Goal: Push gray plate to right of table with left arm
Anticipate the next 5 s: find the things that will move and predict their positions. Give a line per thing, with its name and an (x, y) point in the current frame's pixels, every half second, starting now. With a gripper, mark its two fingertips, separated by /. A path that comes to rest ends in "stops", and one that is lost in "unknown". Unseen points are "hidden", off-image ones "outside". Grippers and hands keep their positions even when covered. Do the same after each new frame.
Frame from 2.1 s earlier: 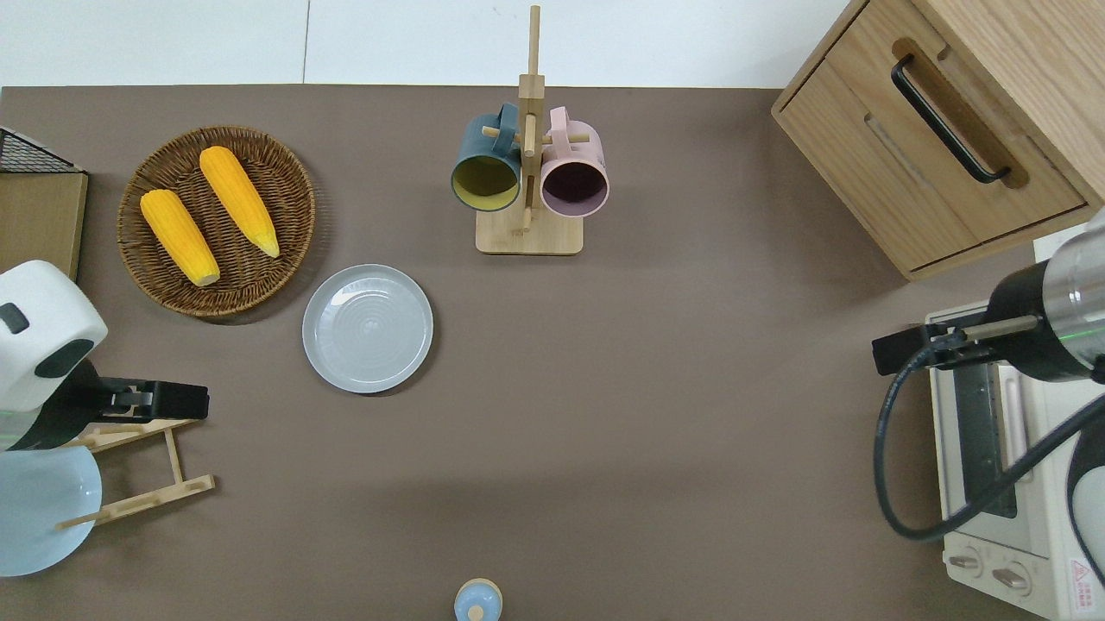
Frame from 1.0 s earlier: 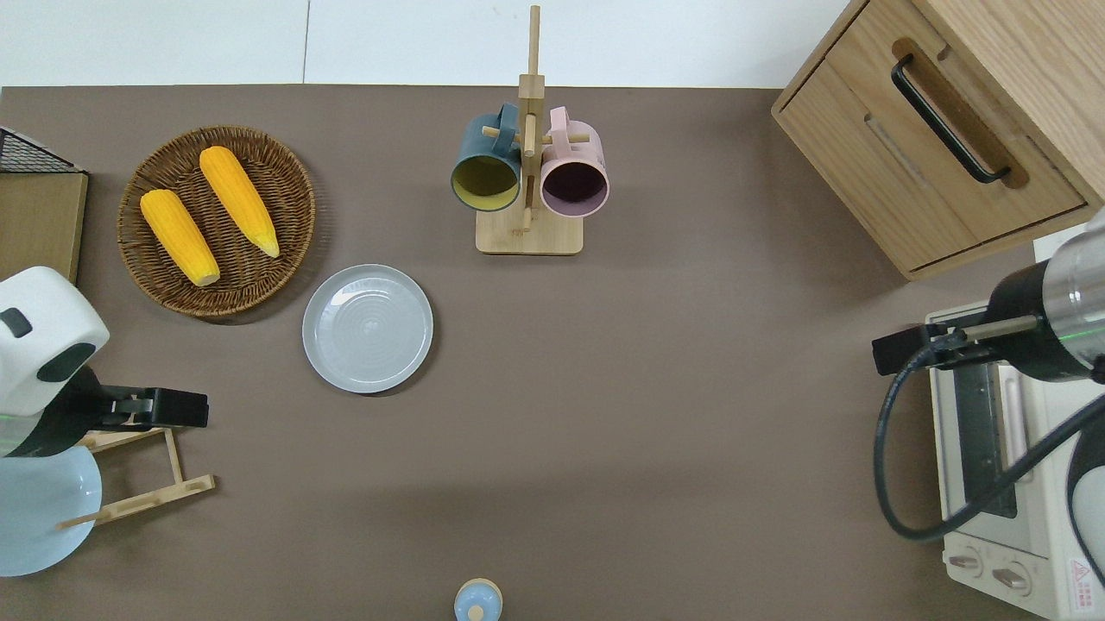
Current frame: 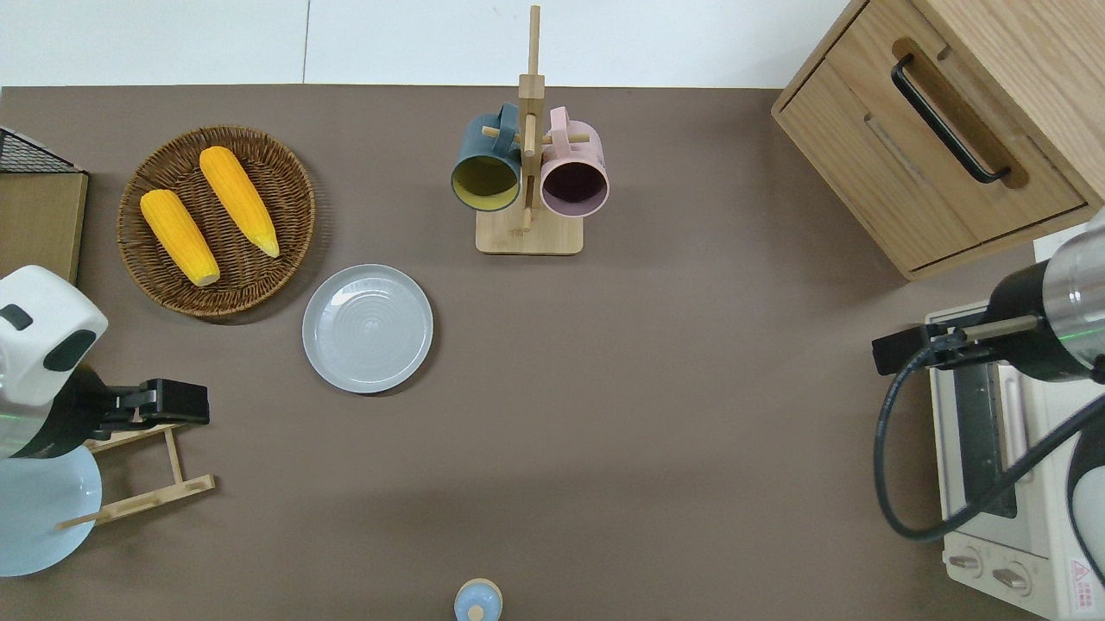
gray plate: (368, 328) (368, 328) (368, 328) (368, 328) (368, 328) (368, 328) (368, 328) (368, 328) (369, 328) (379, 332) (402, 338)
left gripper: (209, 411)/(209, 400) (215, 406)/(214, 395) (243, 395)/(241, 384) (273, 386)/(271, 376) (303, 378)/(300, 368) (333, 370)/(330, 359) (342, 370)/(337, 360) (349, 370)/(343, 361) (354, 370)/(347, 361) (356, 367)/(350, 358) (373, 368)/(366, 359)

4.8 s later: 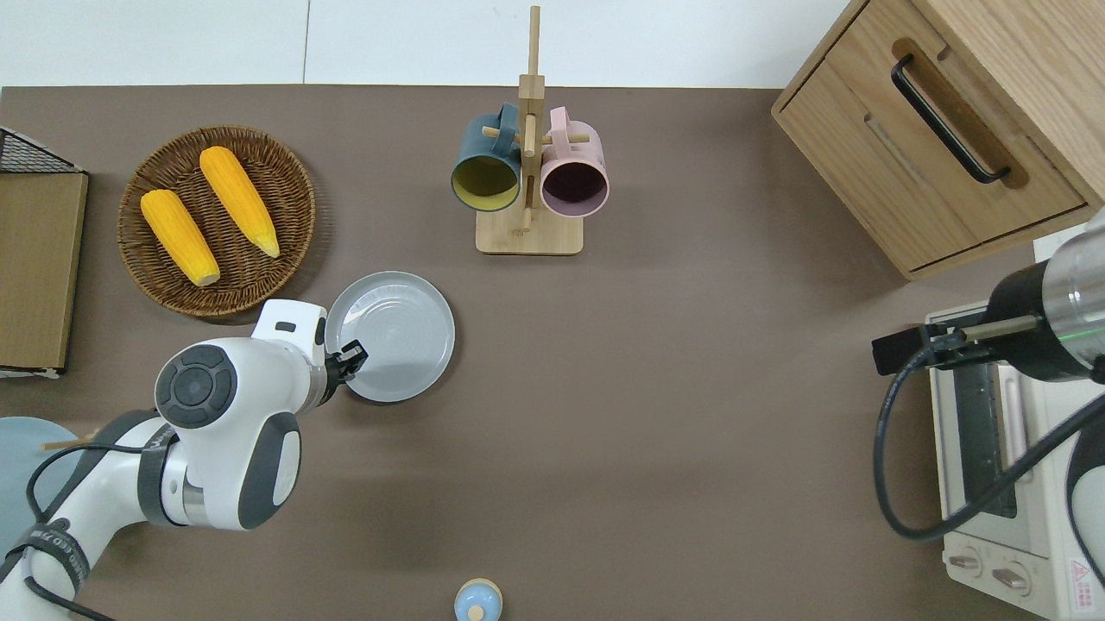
gray plate: (390, 336) (419, 341) (471, 352) (527, 357) (584, 359) (626, 362) (674, 371) (710, 378) stops
left gripper: (361, 366)/(354, 357) (392, 371)/(385, 362) (447, 380)/(439, 372) (508, 386)/(499, 377) (569, 389)/(560, 382) (614, 393)/(605, 386) (663, 403)/(653, 397) (699, 409)/(688, 404) (704, 406)/(692, 401) (702, 395)/(688, 390) (675, 360)/(661, 355)

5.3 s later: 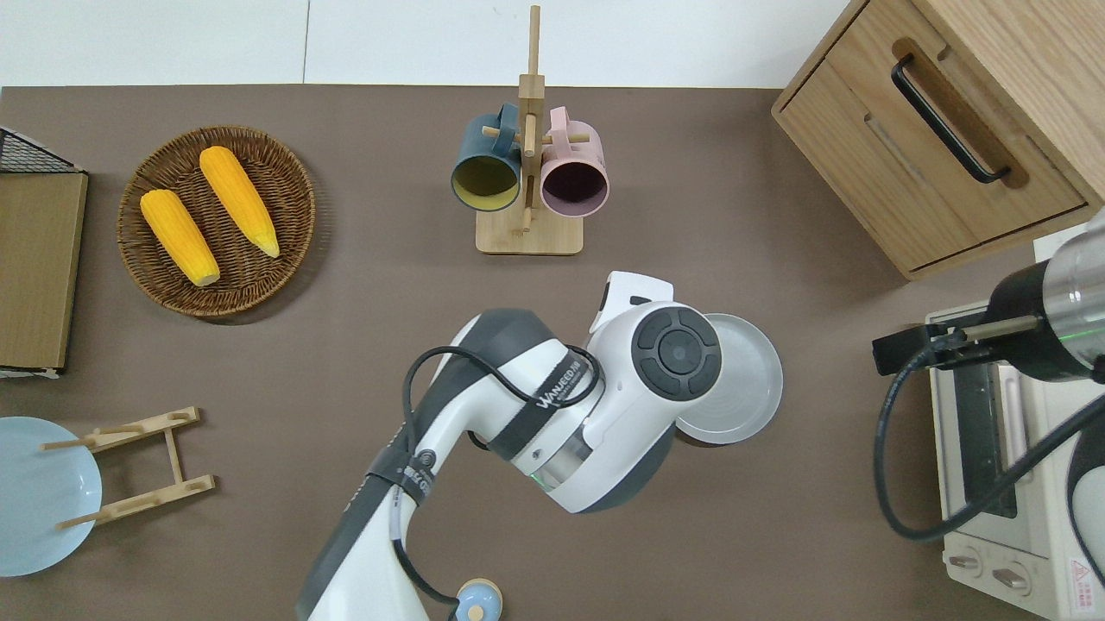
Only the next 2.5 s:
left gripper: (651, 331)/(637, 326) (556, 334)/(546, 325) (461, 337)/(456, 323) (375, 348)/(372, 333) (294, 365)/(292, 351) (213, 381)/(213, 369)

